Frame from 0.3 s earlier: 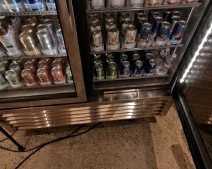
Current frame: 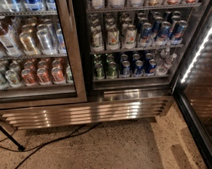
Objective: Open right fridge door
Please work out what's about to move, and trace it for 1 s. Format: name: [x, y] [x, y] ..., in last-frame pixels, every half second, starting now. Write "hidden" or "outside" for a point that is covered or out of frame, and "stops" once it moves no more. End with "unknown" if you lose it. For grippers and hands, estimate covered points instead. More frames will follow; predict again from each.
glass fridge door with LED strip: [199, 91] [199, 81] [200, 77]

